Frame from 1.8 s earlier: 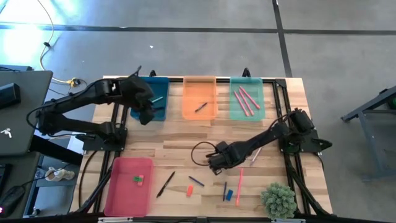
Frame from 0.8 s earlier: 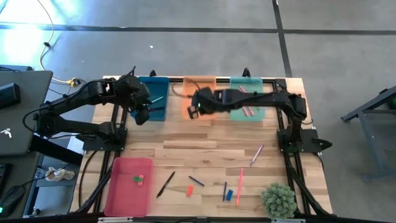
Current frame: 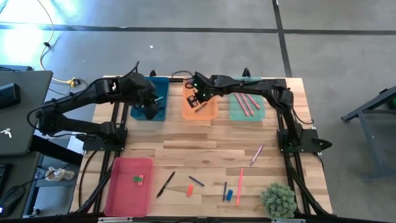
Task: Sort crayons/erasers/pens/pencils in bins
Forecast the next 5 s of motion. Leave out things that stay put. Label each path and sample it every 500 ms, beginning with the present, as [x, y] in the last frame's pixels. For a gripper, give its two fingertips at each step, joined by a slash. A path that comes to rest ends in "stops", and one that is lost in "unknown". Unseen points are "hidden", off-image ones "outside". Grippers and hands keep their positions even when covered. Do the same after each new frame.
dark brown crayon: hidden hidden hidden [200, 109] [204, 109] [208, 107] [211, 106] stops
robot's left gripper: [159, 98]/[161, 103] [161, 96]/[165, 101] [164, 98]/[167, 103] [163, 98]/[167, 103] [157, 111]/[160, 115] [153, 124]/[157, 131] [155, 138]/[160, 144] [165, 152]/[171, 158] [166, 160]/[172, 167] [166, 165]/[172, 171] [171, 172]/[175, 179]
robot's right gripper: [197, 99]/[198, 99] [199, 107]/[199, 107] [199, 108]/[199, 108] [198, 109]/[201, 107] [198, 98]/[201, 96] [201, 98]/[205, 96] [206, 103]/[210, 101] [212, 101]/[216, 98] [211, 95]/[215, 91] stops

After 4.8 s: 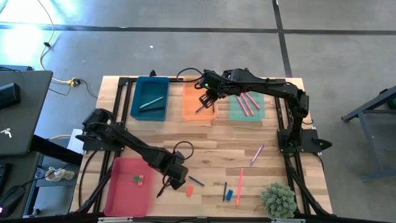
black pen: [166, 185] [166, 185] [166, 185] [166, 184] [165, 184] [167, 175] [170, 153] [171, 131] [161, 104] [155, 101] [152, 103]
robot's left gripper: [170, 169]/[175, 176] [169, 174]/[174, 182] [167, 176]/[172, 183] [167, 176]/[171, 182] [170, 178]/[170, 179] [171, 179]/[171, 179] [178, 169]/[179, 169] [178, 128]/[178, 128] [168, 97]/[169, 97] [159, 96]/[159, 97] [153, 99]/[153, 99]
robot's right gripper: [211, 94]/[214, 91] [210, 95]/[214, 92] [210, 95]/[214, 92] [210, 95]/[214, 92] [210, 95]/[214, 92] [211, 96]/[214, 92] [215, 93]/[219, 90] [218, 97]/[221, 93] [214, 112]/[218, 108] [210, 130]/[214, 126] [207, 149]/[211, 145]

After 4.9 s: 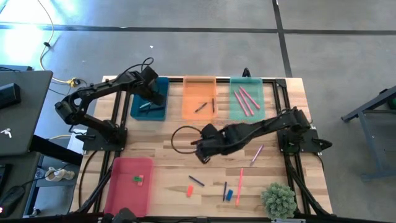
dark blue crayon: [225, 191] [225, 191] hidden hidden hidden hidden hidden hidden hidden [203, 115] [204, 106]
robot's left gripper: [154, 99]/[154, 99] [151, 99]/[153, 100] [151, 96]/[156, 98] [155, 94]/[158, 97] [159, 105]/[161, 109] [160, 110]/[161, 115] [160, 111]/[161, 115] [160, 111]/[161, 115] [159, 111]/[161, 115] [159, 111]/[161, 115] [158, 107]/[161, 112]
robot's right gripper: [207, 145]/[211, 142] [210, 164]/[215, 161] [220, 182]/[225, 181] [221, 185]/[228, 184] [221, 187]/[228, 186] [222, 190]/[229, 188] [223, 189]/[225, 189] [224, 188]/[224, 188] [214, 173]/[214, 173] [204, 129]/[204, 129] [201, 96]/[201, 96]

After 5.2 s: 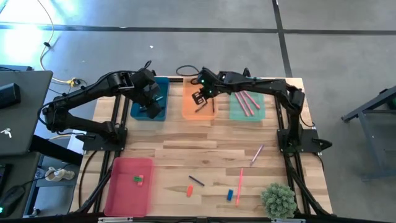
dark blue crayon: [205, 99] [204, 103] [204, 106] [203, 110] [204, 109] hidden hidden [205, 109] stops
robot's left gripper: [157, 105]/[160, 109] [156, 104]/[160, 108] [156, 104]/[160, 108] [155, 102]/[159, 105] [157, 108]/[162, 113] [159, 121]/[164, 127] [167, 139]/[172, 144] [185, 153]/[190, 157] [195, 152]/[200, 156] [198, 171]/[204, 176] [192, 168]/[199, 172]
robot's right gripper: [202, 94]/[202, 94] [200, 105]/[200, 105] [201, 107]/[201, 107] [200, 108]/[204, 104] [205, 102]/[210, 99] [213, 117]/[218, 112] [220, 120]/[223, 114] [233, 109]/[236, 102] [247, 113]/[251, 107] [249, 115]/[253, 110] [249, 116]/[252, 110]

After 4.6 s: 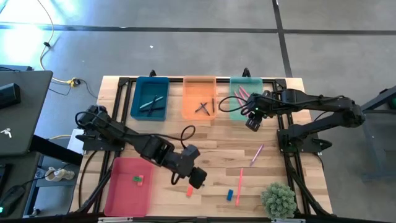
robot's left gripper: [199, 174]/[205, 179] [191, 168]/[198, 173] [188, 179]/[196, 184] [187, 184]/[194, 188] [187, 185]/[194, 190] [185, 188]/[191, 193] [183, 186]/[187, 188] [185, 186]/[186, 187] [187, 185]/[188, 186] [176, 179]/[177, 181] [143, 180]/[145, 182]

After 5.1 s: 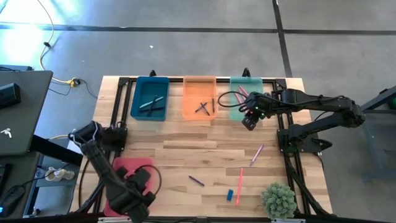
robot's left gripper: [137, 182]/[139, 183] [131, 194]/[133, 195] [131, 201]/[133, 203] [129, 199]/[134, 205] [129, 185]/[134, 191] [136, 154]/[141, 160] [142, 141]/[147, 147] [144, 137]/[148, 144] [146, 133]/[150, 140] stops
robot's right gripper: [245, 116]/[250, 111] [242, 118]/[247, 114] [242, 119]/[246, 115] [242, 133]/[246, 129] [244, 143]/[249, 139] [244, 154]/[250, 152] [251, 153]/[258, 151] [254, 152]/[261, 152] [258, 151]/[265, 152] [259, 147]/[266, 149] [257, 150]/[264, 152]

